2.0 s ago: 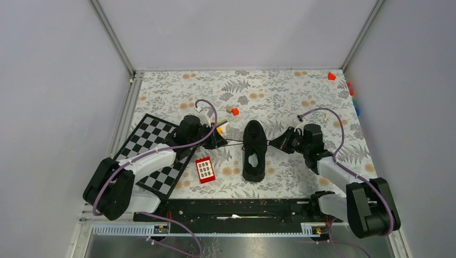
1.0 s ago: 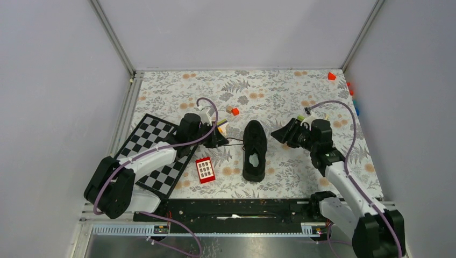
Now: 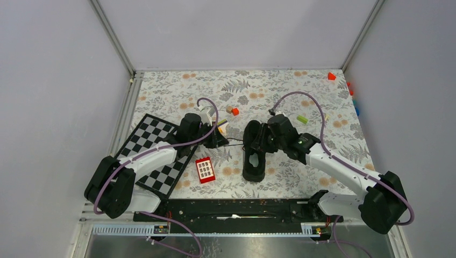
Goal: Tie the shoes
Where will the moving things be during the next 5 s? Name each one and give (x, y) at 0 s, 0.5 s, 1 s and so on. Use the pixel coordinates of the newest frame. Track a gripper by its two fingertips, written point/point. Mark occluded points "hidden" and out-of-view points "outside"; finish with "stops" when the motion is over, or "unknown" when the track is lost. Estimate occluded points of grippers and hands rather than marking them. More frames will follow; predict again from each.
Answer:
robot's right gripper: (252, 145)/(256, 146) (252, 146)/(255, 147) (253, 147)/(253, 147) (249, 149)/(249, 149) (246, 150)/(246, 150) (242, 150)/(247, 150) (261, 132)/(263, 133) (257, 136)/(262, 138) (255, 137)/(256, 138) (257, 135)/(257, 135) (262, 138)/(262, 138)

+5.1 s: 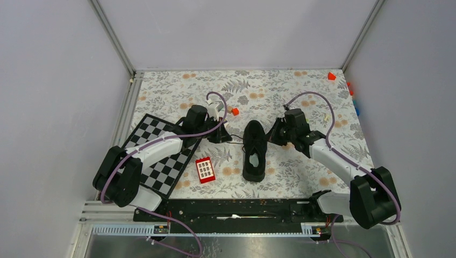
robot's left gripper: (231, 138)/(232, 138) (229, 137)/(230, 137) (224, 146)/(225, 146) (226, 139)/(227, 140) (232, 136)/(232, 136) stops
robot's right gripper: (264, 138)/(264, 138) (269, 140)/(269, 140) (272, 142)/(272, 142) (273, 143)/(273, 143) (265, 137)/(272, 139) (252, 147)/(258, 149) (251, 146)/(255, 148) (252, 147)/(252, 147) (243, 152)/(243, 152) (246, 141)/(255, 142) (255, 134)/(264, 138)

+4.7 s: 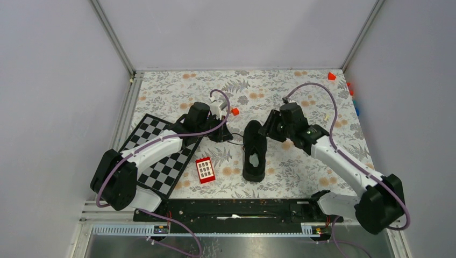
robot's left gripper: (233, 137)/(233, 138) (233, 139)/(233, 139) (233, 139)/(233, 140) (233, 140)/(233, 140) (233, 139)/(233, 140) (227, 146)/(227, 146) (223, 148)/(223, 148) (220, 149)/(220, 149) (218, 149)/(218, 149) (220, 145)/(220, 145) (223, 142)/(223, 142)
robot's right gripper: (259, 131)/(267, 134) (253, 137)/(262, 141) (255, 138)/(257, 138) (255, 139)/(255, 139) (260, 132)/(260, 132) (266, 136)/(266, 136) (269, 138)/(269, 138) (268, 139)/(268, 139) (271, 139)/(271, 139) (268, 137)/(272, 139) (252, 141)/(259, 142)

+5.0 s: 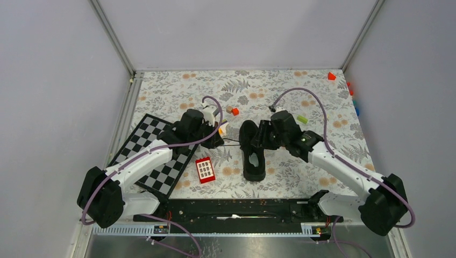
robot's right gripper: (251, 142)/(258, 143) (249, 148)/(253, 148) (250, 148)/(250, 148) (244, 154)/(244, 154) (240, 155)/(248, 154) (259, 133)/(267, 136) (254, 138)/(257, 139) (255, 136)/(255, 136) (258, 133)/(258, 133) (259, 140)/(263, 142) (254, 133)/(264, 142)

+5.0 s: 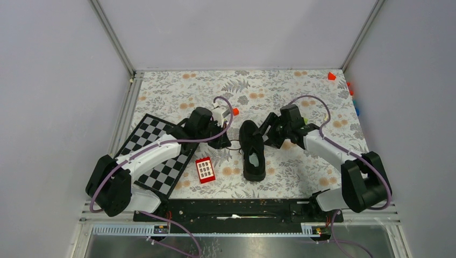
robot's right gripper: (254, 134)/(264, 142) (256, 138)/(256, 138) (256, 133)/(256, 133) (258, 135)/(262, 137) (264, 159)/(266, 160) (263, 157)/(264, 157) (253, 141)/(258, 142) (248, 142)/(253, 143) (252, 142)/(252, 142) (257, 139)/(257, 139) (265, 143)/(265, 143)

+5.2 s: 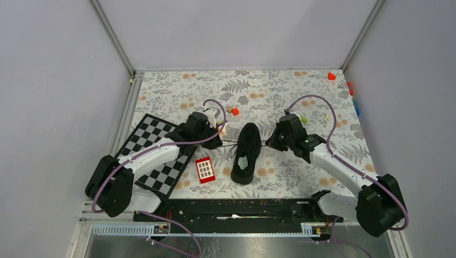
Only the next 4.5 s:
robot's left gripper: (222, 143)/(222, 143) (217, 146)/(217, 146) (212, 146)/(213, 146) (209, 146)/(209, 146) (209, 149)/(209, 149) (208, 149)/(209, 150) (209, 148)/(209, 148) (214, 138)/(215, 139) (212, 127)/(223, 131) (201, 118)/(218, 122)
robot's right gripper: (267, 143)/(267, 143) (269, 145)/(269, 145) (271, 144)/(271, 144) (272, 143)/(272, 143) (273, 146)/(273, 146) (273, 146)/(273, 146) (273, 145)/(273, 145) (273, 139)/(274, 140) (276, 131)/(289, 136) (294, 127)/(315, 133)

